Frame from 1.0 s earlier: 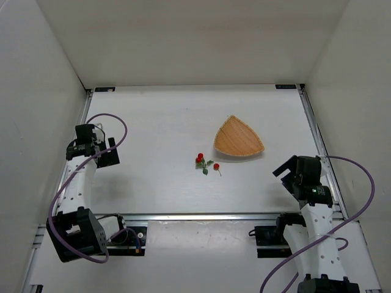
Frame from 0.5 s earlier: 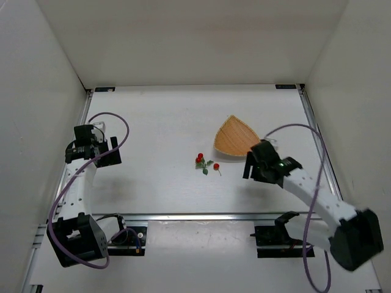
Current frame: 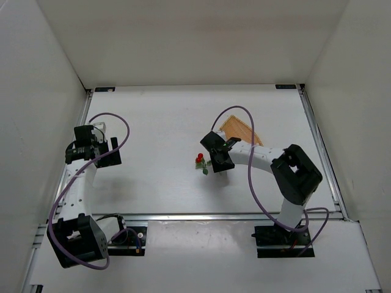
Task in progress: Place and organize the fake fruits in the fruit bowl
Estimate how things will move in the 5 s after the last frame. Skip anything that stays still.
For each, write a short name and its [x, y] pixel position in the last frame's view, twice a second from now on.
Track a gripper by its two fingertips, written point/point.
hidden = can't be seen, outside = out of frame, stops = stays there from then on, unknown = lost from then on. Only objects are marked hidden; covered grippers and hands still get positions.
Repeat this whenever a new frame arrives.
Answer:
red cherry sprig with green leaves: [202, 163] [202, 163] [202, 163] [202, 163] [202, 163] [202, 163] [202, 163] [202, 163] [201, 161] [200, 153] [206, 136]
robot's left gripper: [98, 164]/[118, 161] [97, 164]/[118, 161] [97, 164]/[118, 161] [97, 165]/[118, 161] [97, 165]/[118, 161] [99, 163]/[120, 162] [143, 138]/[159, 151] [190, 150]/[199, 167] [196, 160]/[201, 167] [192, 161]/[193, 162] [202, 133]/[202, 133]
robot's right gripper: [219, 169]/[226, 168] [216, 171]/[217, 171] [217, 173]/[217, 173] [213, 182]/[223, 178] [215, 176]/[218, 175] [217, 164]/[221, 163] [233, 134]/[243, 135] [248, 129]/[261, 133] [262, 130]/[274, 136] [262, 138]/[274, 144] [263, 139]/[274, 145]

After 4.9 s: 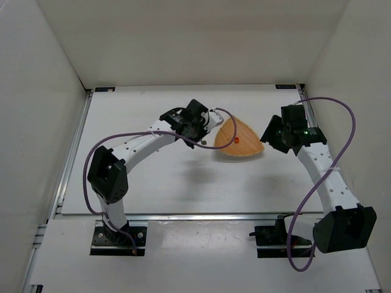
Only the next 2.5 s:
red cherry sprig with green leaves: [198, 137] [229, 130] [236, 138] stops
robot's left gripper: [195, 143]/[195, 143] [226, 131]/[228, 133] [220, 120]/[232, 136] [97, 131]/[118, 134] [86, 172]/[108, 171] [87, 177]/[109, 176]
robot's right gripper: [262, 139]/[274, 146] [277, 136]/[288, 144] [278, 138]/[297, 151] [273, 152]/[292, 165] [267, 152]/[285, 165] [266, 154]/[284, 167]

